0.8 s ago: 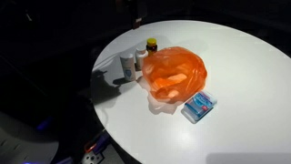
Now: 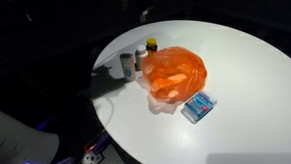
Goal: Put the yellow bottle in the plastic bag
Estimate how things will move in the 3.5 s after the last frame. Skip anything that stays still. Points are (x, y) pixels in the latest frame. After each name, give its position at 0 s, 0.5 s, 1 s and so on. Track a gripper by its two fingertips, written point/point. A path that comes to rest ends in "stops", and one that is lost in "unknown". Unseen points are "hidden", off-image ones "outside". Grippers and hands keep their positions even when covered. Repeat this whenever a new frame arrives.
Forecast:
amber bottle with yellow cap and label: (152, 50) (152, 50) (152, 50) (153, 50) (157, 41) (163, 38) (171, 48) (178, 58)
black robot gripper: (125, 10)/(142, 22) (134, 22)/(151, 32) (141, 32)/(157, 39) (147, 38)/(158, 43) (153, 30)/(160, 34) (159, 25)/(167, 29) (167, 35)/(175, 41) (174, 45)/(182, 53)

